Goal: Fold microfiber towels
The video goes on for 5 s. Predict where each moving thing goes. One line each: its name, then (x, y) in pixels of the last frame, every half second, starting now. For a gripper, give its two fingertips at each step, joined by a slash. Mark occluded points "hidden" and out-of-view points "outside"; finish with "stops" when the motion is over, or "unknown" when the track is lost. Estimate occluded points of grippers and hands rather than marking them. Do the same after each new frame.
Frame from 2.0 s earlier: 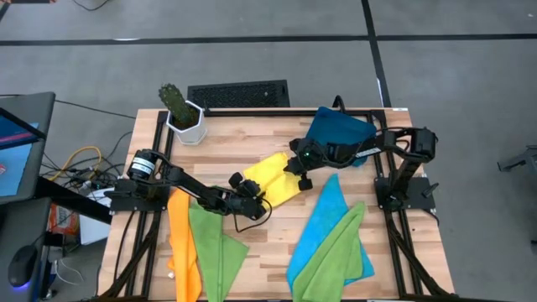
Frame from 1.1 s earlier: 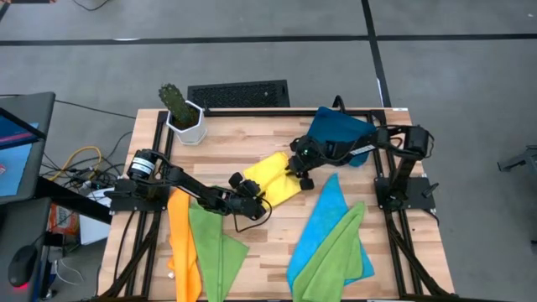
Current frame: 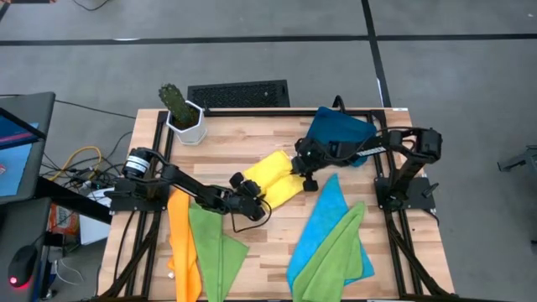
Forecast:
robot's right gripper: (291, 174)/(291, 173) (293, 175)/(292, 174) (293, 175)/(293, 174) (294, 169)/(293, 165) (293, 176)/(294, 171) (289, 191)/(289, 189) (280, 194)/(280, 194) (271, 205)/(271, 204) (272, 205)/(272, 204) (265, 209)/(265, 209) (265, 207)/(265, 206)

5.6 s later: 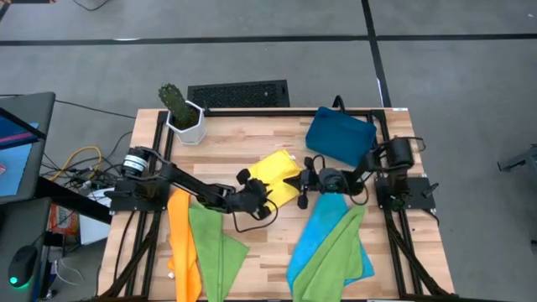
robot's left gripper: (270, 186)/(273, 190) (269, 193)/(272, 197) (268, 196)/(270, 201) (266, 199)/(268, 204) (276, 210)/(277, 216) (270, 216)/(271, 221) (266, 217)/(267, 222) (264, 205)/(265, 210) (251, 172)/(256, 177) (246, 166)/(254, 174) (245, 171)/(253, 178)
robot's right gripper: (283, 182)/(283, 181) (286, 181)/(286, 180) (287, 174)/(287, 173) (289, 176)/(289, 175) (283, 192)/(283, 191) (285, 191)/(286, 190) (273, 209)/(273, 209) (276, 196)/(276, 194) (284, 166)/(288, 157) (284, 159)/(289, 150) (285, 165)/(290, 156)

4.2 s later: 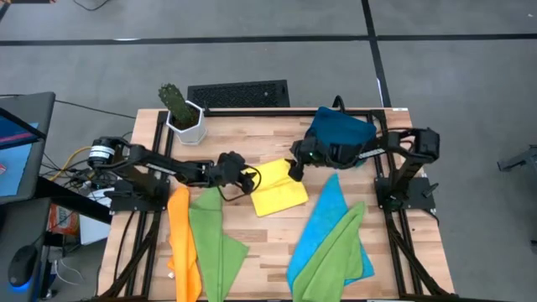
robot's left gripper: (249, 166)/(256, 173) (246, 169)/(254, 176) (245, 171)/(253, 179) (245, 171)/(250, 175) (245, 171)/(249, 175) (245, 171)/(249, 176) (245, 171)/(249, 176) (245, 172)/(248, 177) (243, 168)/(245, 174) stops
robot's right gripper: (285, 160)/(290, 150) (284, 160)/(289, 150) (283, 162)/(288, 153) (293, 155)/(299, 146) (312, 133)/(319, 124) (318, 122)/(326, 114) (297, 145)/(302, 137) (289, 151)/(293, 141) (280, 163)/(286, 154) (280, 160)/(286, 151) (279, 165)/(285, 157)

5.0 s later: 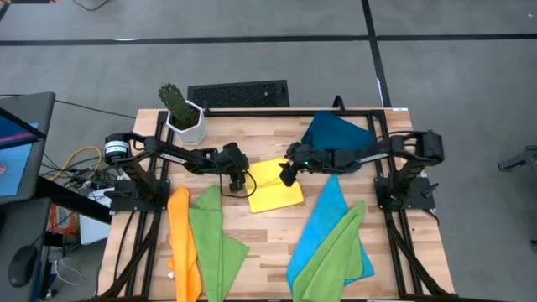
robot's left gripper: (243, 168)/(244, 174) (243, 168)/(243, 174) (242, 169)/(243, 175) (243, 169)/(244, 175) (243, 168)/(244, 174) (244, 168)/(245, 174) (247, 166)/(248, 172) (253, 163)/(255, 168) (249, 153)/(251, 157) (247, 153)/(252, 162) (249, 156)/(254, 164)
robot's right gripper: (279, 165)/(285, 157) (281, 161)/(287, 155) (285, 160)/(292, 153) (283, 158)/(291, 151) (282, 161)/(290, 154) (282, 163)/(289, 156) (285, 162)/(285, 162) (289, 155)/(289, 155) stops

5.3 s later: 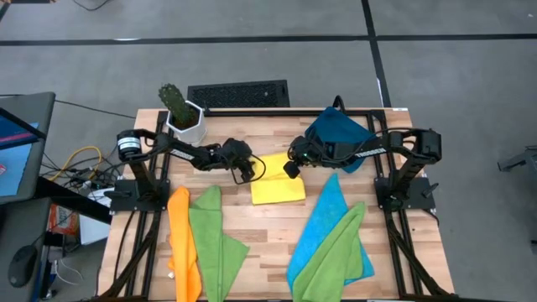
yellow microfiber towel: (277, 179) (276, 179) (277, 180) (276, 184) (276, 192) (278, 199) (280, 203) (282, 207) (284, 210) (286, 213) (286, 215)
robot's left gripper: (250, 158)/(253, 164) (254, 161)/(254, 162) (257, 166)/(257, 167) (259, 174)/(259, 174) (260, 183)/(260, 184) (261, 196)/(261, 197) (262, 203)/(263, 203) (265, 212)/(265, 212) (269, 220)/(269, 220) (272, 220)/(272, 221) (274, 225)/(274, 225)
robot's right gripper: (289, 154)/(290, 153) (290, 154)/(290, 154) (291, 160)/(291, 159) (296, 168)/(296, 168) (297, 178)/(297, 177) (302, 184)/(302, 183) (302, 186)/(302, 184) (303, 191)/(303, 189) (304, 192)/(306, 187) (304, 193)/(306, 186) (305, 210)/(307, 204)

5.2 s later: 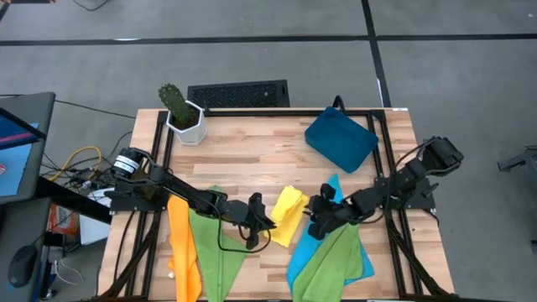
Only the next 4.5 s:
robot's left gripper: (276, 227)/(276, 227) (276, 230)/(276, 230) (274, 232)/(274, 232) (275, 230)/(275, 231) (282, 236)/(282, 236) (283, 235)/(283, 237) (287, 233)/(286, 242) (282, 228)/(282, 234) (286, 232)/(286, 235) (286, 230)/(286, 233)
robot's right gripper: (303, 212)/(305, 207) (298, 219)/(299, 214) (294, 214)/(296, 209) (293, 212)/(294, 207) (292, 211)/(293, 207) (291, 211)/(293, 206) (292, 211)/(293, 206) (292, 211)/(293, 206) (292, 208)/(294, 204) (290, 230)/(291, 224)

